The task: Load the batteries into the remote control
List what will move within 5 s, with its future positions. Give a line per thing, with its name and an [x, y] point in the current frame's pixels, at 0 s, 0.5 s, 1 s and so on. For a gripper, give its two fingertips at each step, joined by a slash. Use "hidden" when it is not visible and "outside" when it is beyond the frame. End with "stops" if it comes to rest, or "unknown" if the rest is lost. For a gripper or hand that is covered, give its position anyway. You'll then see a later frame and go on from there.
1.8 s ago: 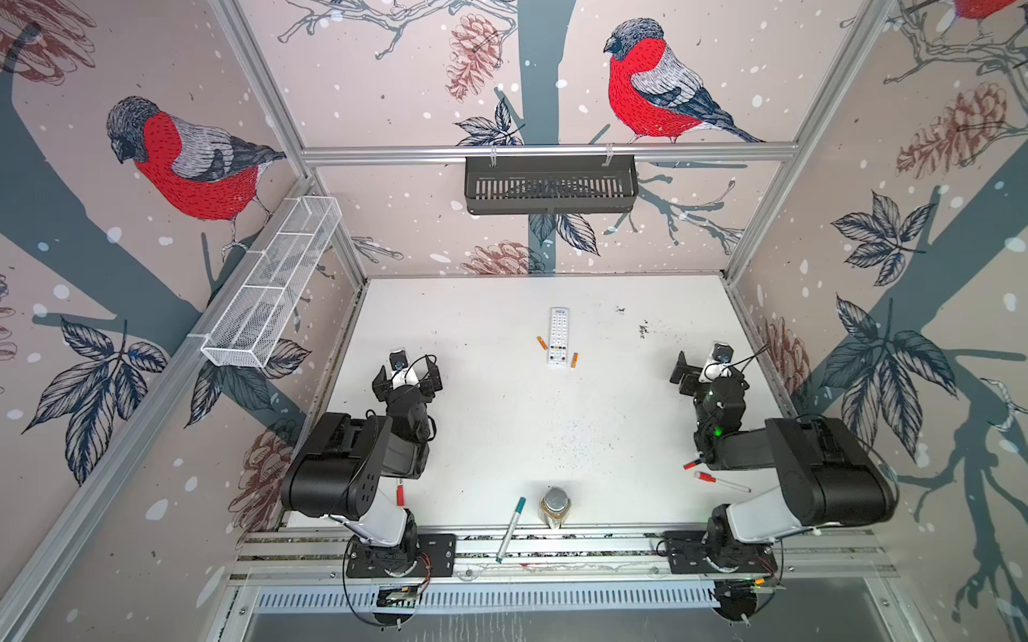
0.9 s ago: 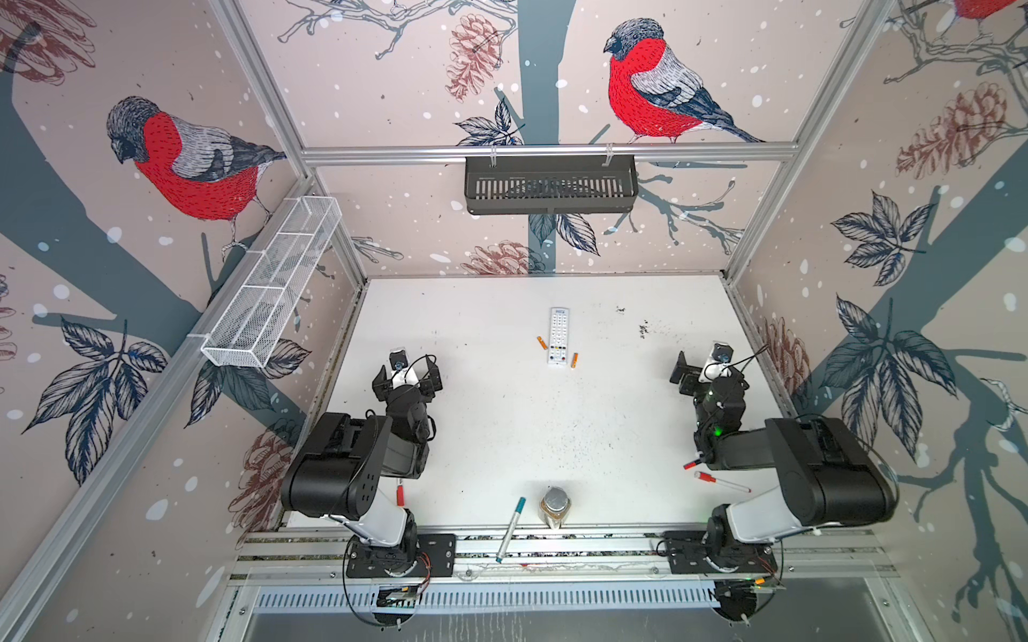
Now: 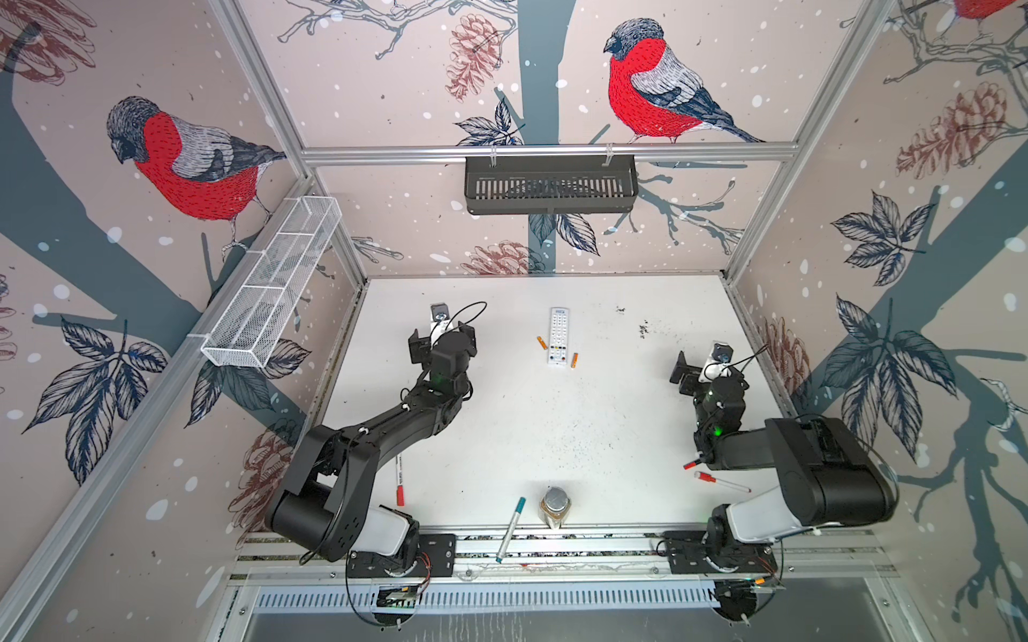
white remote control: [559, 337] [559, 337] [559, 337] [559, 337] [559, 337] [563, 334] [566, 331] [572, 348] [580, 387] [580, 405] [575, 409]
orange battery: [573, 360] [573, 360] [573, 360] [573, 360] [573, 360] [580, 360] [587, 361] [596, 361] [606, 362] [610, 363] hidden
robot's left gripper: [418, 331]/[458, 324] [444, 347]/[486, 342] [455, 368]/[497, 375] [450, 373]/[491, 381] [440, 371]/[483, 376] [441, 370]/[483, 374] [444, 370]/[486, 375] [493, 365]/[526, 375] [539, 374]/[557, 398] [564, 377]/[574, 408] [569, 377]/[573, 392]
robot's right gripper: [681, 354]/[722, 361] [677, 351]/[718, 357] [601, 318]/[639, 315] [557, 325]/[591, 324] [547, 331]/[579, 330] [549, 338]/[572, 336] [555, 333]/[571, 331] [560, 356]/[572, 351] [586, 400]/[587, 387] [582, 416]/[579, 402] [578, 423]/[573, 406]

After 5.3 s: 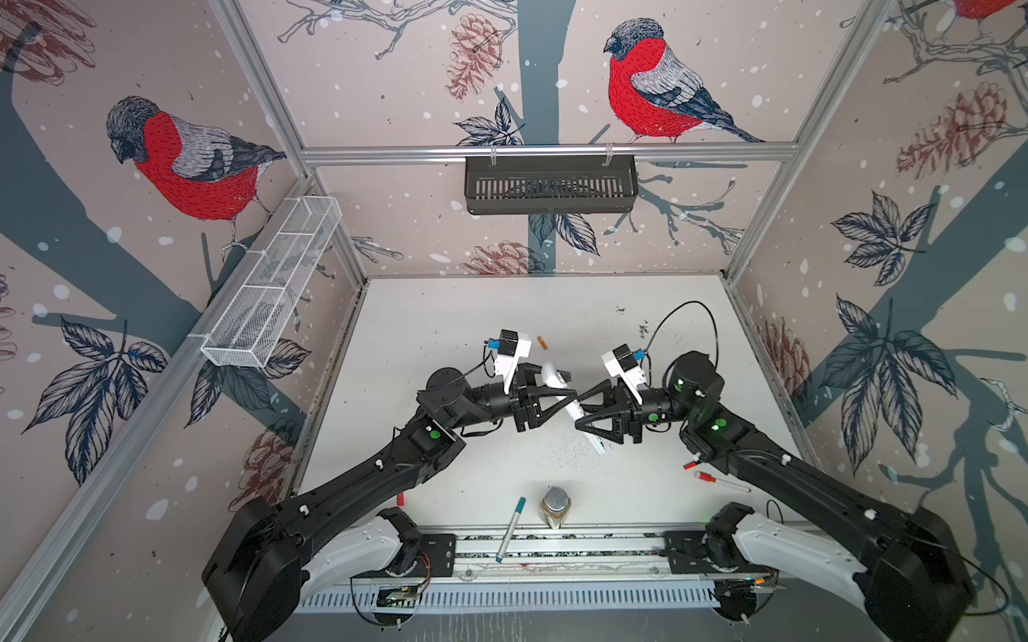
white remote control: [573, 409] [549, 368] [536, 397] [540, 420] [544, 425] [551, 424] stops
white battery cover: hidden hidden hidden [556, 415] [560, 420] [566, 420] [572, 419] [569, 425] [565, 432] [562, 438] hidden
robot's left gripper: [570, 376]/[576, 392] [546, 346]/[564, 357] [552, 376]/[564, 393] [566, 401]/[574, 420] [571, 404]/[583, 430] [539, 364]/[568, 394] [501, 421]/[537, 434] [519, 459]/[549, 465] [530, 448]/[559, 450] [523, 424]/[551, 423] [502, 407]/[530, 404]
robot's right gripper: [575, 423]/[571, 405] [593, 390]/[608, 368] [630, 375]/[664, 375] [652, 380]/[689, 385] [648, 383]/[684, 387] [620, 397]/[655, 397] [572, 411]/[604, 404] [567, 399]/[583, 396] [571, 417]/[582, 414] [560, 438]/[584, 425] [552, 445]/[573, 430]

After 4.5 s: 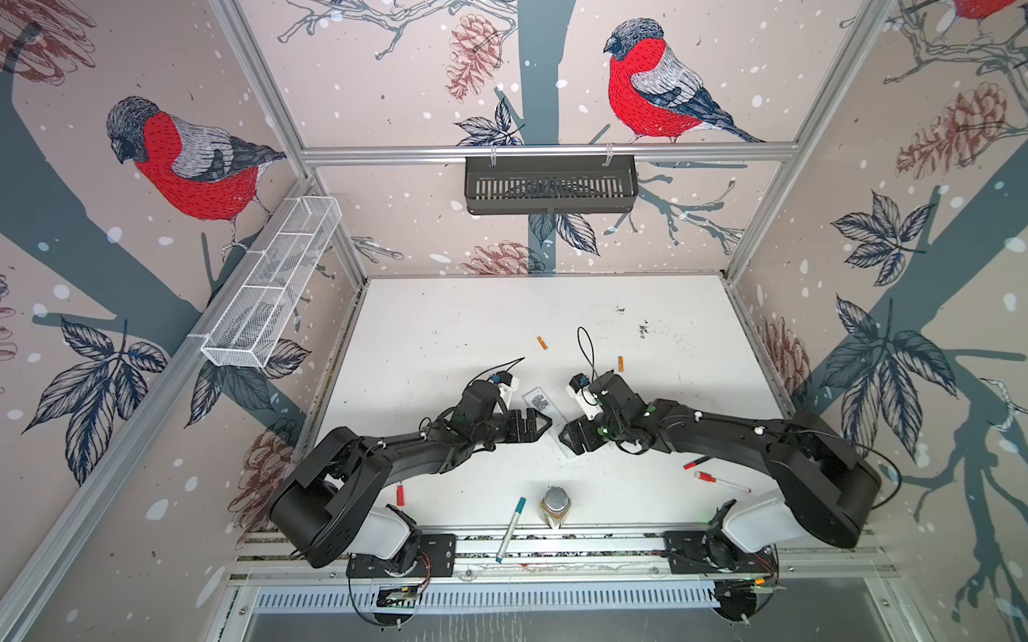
white remote control: [551, 422] [553, 422] [552, 412] [546, 395] [542, 393] [537, 393] [526, 396] [519, 402] [514, 407] [509, 411] [505, 412]
white battery cover: [562, 438] hidden hidden [559, 414] [555, 412] [550, 412] [542, 415] [536, 418] [530, 423] [525, 427] [521, 428]
robot's left gripper: [523, 424]/[551, 423] [502, 407]/[530, 404] [502, 407]/[530, 405] [522, 392]/[543, 391] [536, 385]/[547, 386] [542, 385]/[545, 385] [523, 388]/[528, 389] [513, 394]/[519, 395] [510, 402]/[516, 402] stops
robot's right gripper: [560, 438]/[584, 425] [552, 445]/[573, 430] [555, 434]/[571, 423] [546, 424]/[562, 410] [547, 423]/[563, 408] [546, 421]/[566, 403] [565, 387]/[597, 381] [541, 402]/[573, 401] [534, 411]/[566, 409] [525, 418]/[556, 418] [517, 418]/[548, 419]

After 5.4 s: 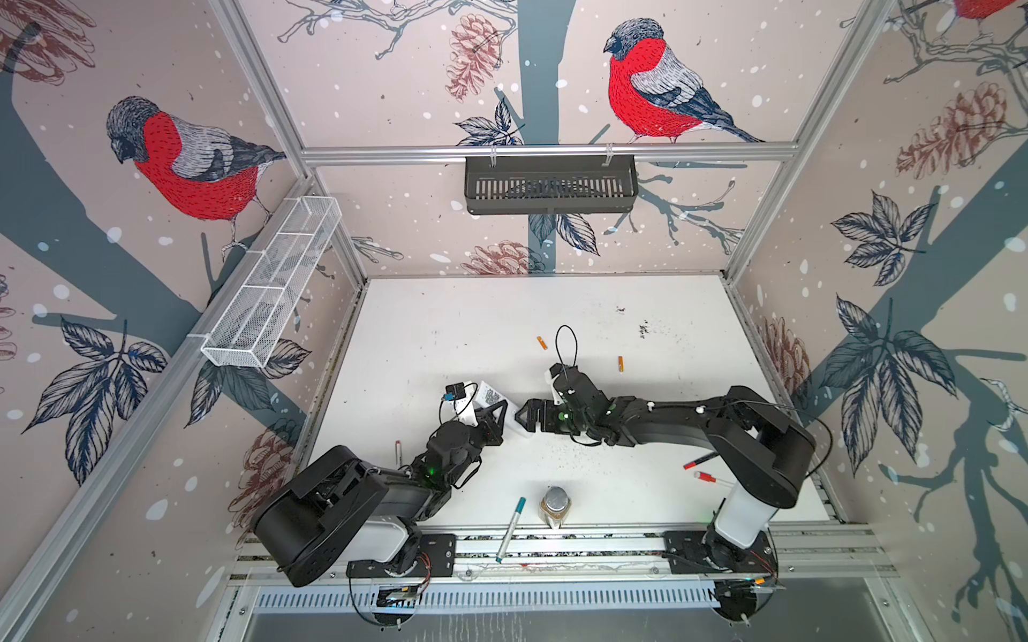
robot's right gripper: [516, 417]/[547, 420] [513, 411]/[542, 416] [508, 414]/[538, 419] [505, 413]/[535, 417] [498, 408]/[533, 405] [508, 408]/[543, 404] [515, 412]/[550, 407] [518, 414]/[554, 408] [518, 411]/[553, 402] [535, 425]/[560, 401] [530, 430]/[551, 400]

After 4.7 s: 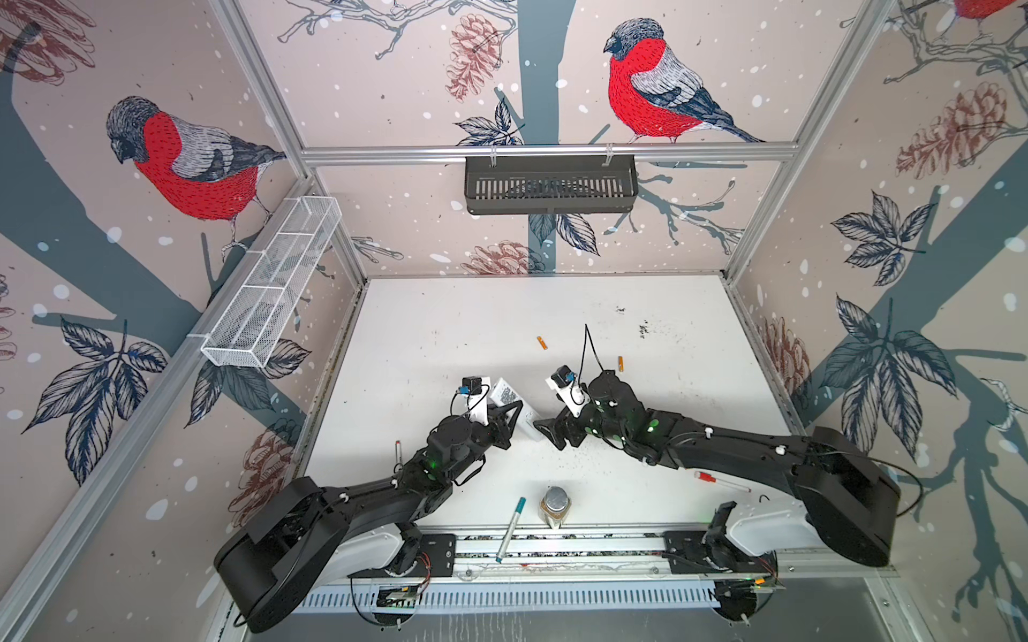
white battery cover: [532, 427] [534, 427] [535, 427] [534, 426] [533, 425] [533, 424] [549, 418] [591, 422] [608, 429] stops
robot's right gripper: [535, 424]/[557, 398] [527, 431]/[547, 401] [524, 428]/[543, 402] [526, 424]/[538, 407] [526, 422]/[533, 411] [526, 421]/[532, 412] [540, 411]/[546, 404] [592, 418]/[601, 416] [607, 421]/[617, 420] [605, 395]/[634, 397] [626, 372]/[650, 375]

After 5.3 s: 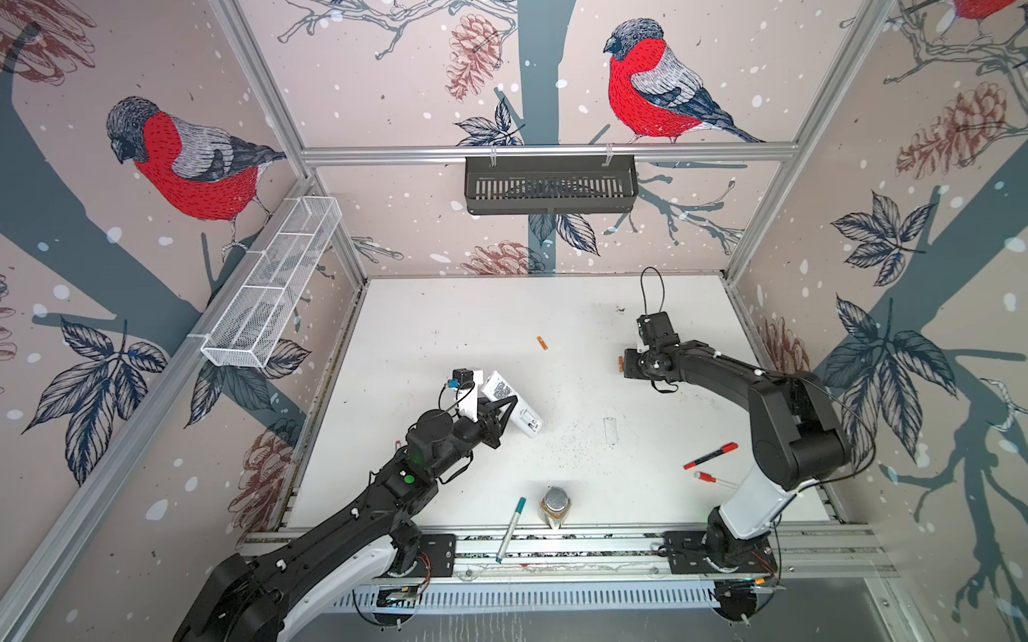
white remote control: [514, 403] [509, 406] [490, 408] [482, 414] [482, 414] [482, 414] [494, 416] [505, 417] [523, 410] [527, 404] [520, 399]
orange battery: [543, 342] [543, 342] [543, 342] hidden hidden hidden hidden [564, 380] [575, 393] [569, 405] [549, 413]
robot's left gripper: [511, 396]/[516, 398] [507, 399]/[512, 401] [487, 400]/[493, 402] [478, 406]/[484, 407] [478, 407]/[484, 408] [479, 408]/[485, 408] [481, 410]/[488, 411] [500, 411]/[506, 412] [521, 404]/[526, 405] [524, 393]/[528, 394] [519, 390]/[522, 390]
robot's right gripper: [623, 366]/[639, 368] [615, 361]/[630, 362] [564, 350]/[579, 347] [539, 345]/[552, 340] [536, 348]/[546, 344] [537, 347]/[542, 346] [546, 346]/[549, 345] [561, 378]/[565, 376] [578, 398]/[582, 396] [572, 412]/[575, 409] [551, 418]/[555, 414]

